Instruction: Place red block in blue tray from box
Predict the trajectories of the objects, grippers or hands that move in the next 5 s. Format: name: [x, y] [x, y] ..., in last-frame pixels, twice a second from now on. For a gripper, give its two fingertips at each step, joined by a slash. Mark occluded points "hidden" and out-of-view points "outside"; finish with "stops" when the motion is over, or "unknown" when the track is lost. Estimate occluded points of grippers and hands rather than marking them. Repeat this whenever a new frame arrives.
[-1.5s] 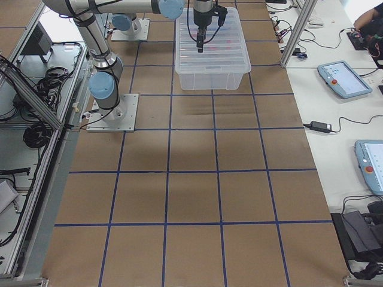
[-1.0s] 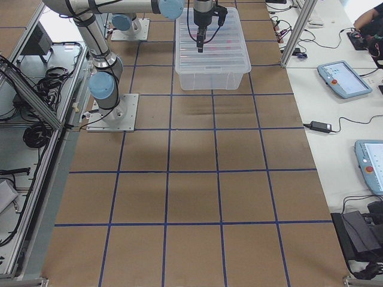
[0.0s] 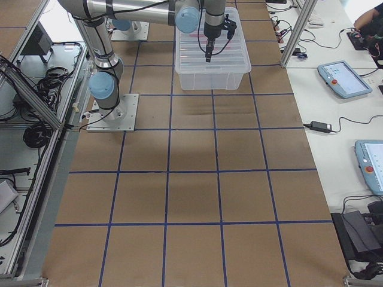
clear plastic box lid: [212, 39] [212, 39] [212, 39] [212, 40] [212, 41] [212, 43] [213, 50] [213, 55] [213, 58] [214, 62] [214, 62]
robot's right gripper: [211, 50]/[209, 62] [217, 61]/[215, 73] [217, 66]/[214, 78] [217, 69]/[215, 81] [218, 72]/[216, 84] [221, 76]/[219, 88] [222, 82]/[220, 95] [223, 92]/[223, 106] [223, 96]/[223, 110] [224, 99]/[224, 113] [223, 100]/[224, 114]

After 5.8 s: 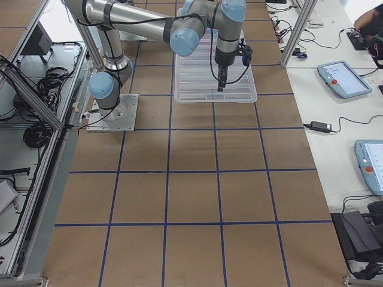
robot's left gripper: [209, 10]/[211, 18] [208, 21]/[207, 29] [206, 25]/[205, 33] [204, 29]/[203, 37] [204, 34]/[203, 41] [204, 38]/[203, 43] [207, 37]/[207, 39] [212, 27]/[211, 29] [213, 9]/[213, 12] outside [206, 10]/[206, 11]
robot's right gripper: [221, 78]/[220, 92] [216, 64]/[214, 78] [213, 67]/[211, 80] [212, 68]/[210, 81] [211, 69]/[210, 82] [211, 69]/[210, 82] [211, 69]/[210, 82] [211, 69]/[209, 82] [211, 70]/[209, 83] [212, 75]/[210, 88] [215, 84]/[213, 98]

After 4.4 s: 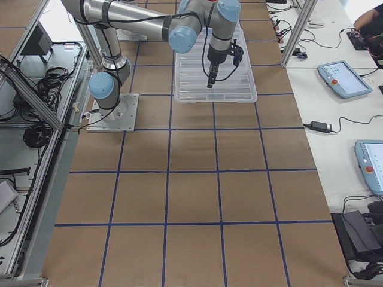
clear plastic box lid: [214, 62] [214, 62] [214, 62] [214, 62] [214, 62] [214, 62] [213, 61] [213, 58] [213, 54] [212, 49] [212, 45]
robot's left gripper: outside/[211, 0] [206, 8]/[206, 9] [204, 13]/[204, 15] [206, 7]/[206, 12] outside outside outside outside outside stops
robot's right gripper: [212, 74]/[210, 87] [214, 82]/[212, 96] [217, 96]/[216, 110] [220, 106]/[220, 120] [220, 109]/[219, 123] [218, 107]/[218, 122] [216, 105]/[216, 119] [216, 100]/[216, 114] [214, 96]/[214, 110] [215, 89]/[214, 103] [215, 85]/[214, 97]

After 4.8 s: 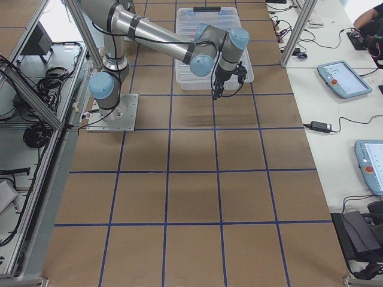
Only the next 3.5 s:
robot's right gripper: [215, 86]/[214, 99] [215, 82]/[214, 95] [215, 79]/[214, 91] [215, 75]/[214, 87] [220, 69]/[219, 81] [218, 55]/[216, 68] [209, 45]/[208, 57] [205, 41]/[205, 53]

